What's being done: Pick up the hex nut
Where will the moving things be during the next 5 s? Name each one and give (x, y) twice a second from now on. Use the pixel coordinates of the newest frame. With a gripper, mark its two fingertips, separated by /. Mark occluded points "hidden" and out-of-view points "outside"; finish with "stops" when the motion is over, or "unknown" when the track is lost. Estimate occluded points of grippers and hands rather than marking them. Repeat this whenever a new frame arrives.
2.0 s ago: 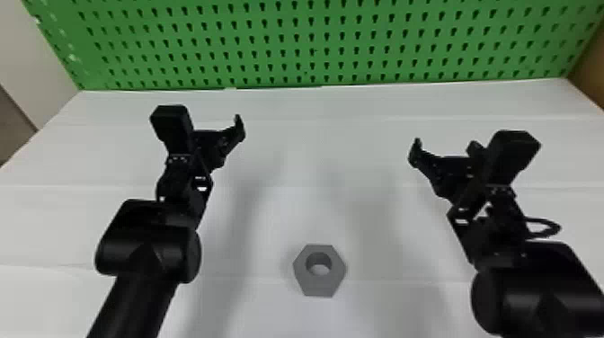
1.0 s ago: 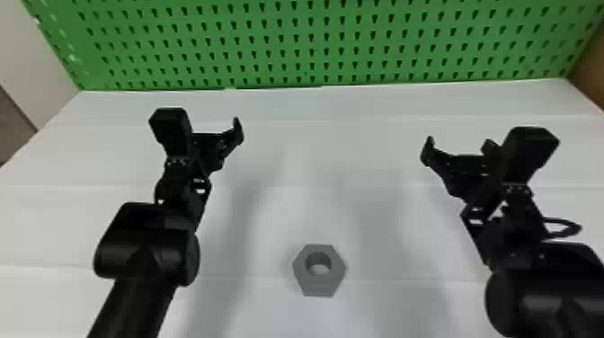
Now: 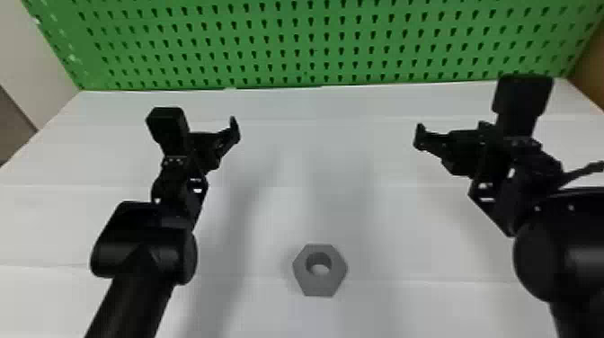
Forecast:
robot's left gripper: (189, 119)/(236, 119) (187, 118)/(235, 118) (186, 117)/(234, 117) (188, 116)/(235, 116) (187, 113)/(235, 114) (188, 111)/(236, 114) (188, 109)/(236, 112) (190, 107)/(238, 111) stops
robot's right gripper: (419, 131)/(476, 129) (407, 134)/(462, 128) (390, 150)/(443, 140) (366, 147)/(416, 135) (338, 171)/(383, 154) (318, 199)/(358, 179) (313, 224)/(351, 202) (319, 244)/(354, 221) (317, 257)/(352, 232) (319, 268)/(354, 243) (325, 275)/(354, 254)

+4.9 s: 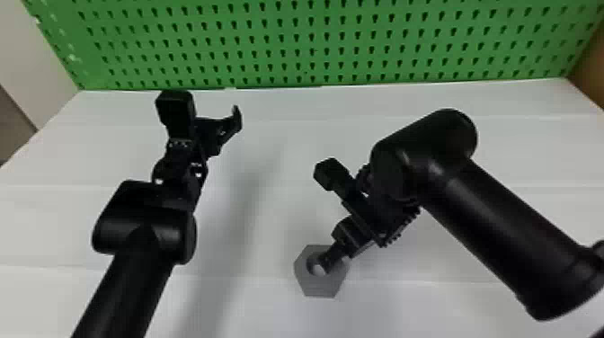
gray hex nut: (321, 271) (329, 269) (329, 267) (338, 240) (347, 213) (360, 187) (393, 166) (425, 145) (452, 129) (458, 132) (464, 135)
robot's left gripper: (191, 104)/(239, 107) (191, 104)/(239, 108) (191, 105)/(238, 108) (191, 106)/(239, 110) (191, 109)/(239, 112) (192, 113)/(239, 115) (194, 115)/(241, 118) (195, 116)/(242, 119) stops
robot's right gripper: (323, 274)/(357, 251) (333, 271)/(344, 263) (335, 270)/(341, 266) (333, 250)/(339, 247) (340, 221)/(346, 218) (364, 189)/(371, 188) (399, 157)/(406, 157) (430, 137)/(437, 138) (463, 130)/(472, 131) (479, 132)/(488, 133) (475, 134)/(484, 135)

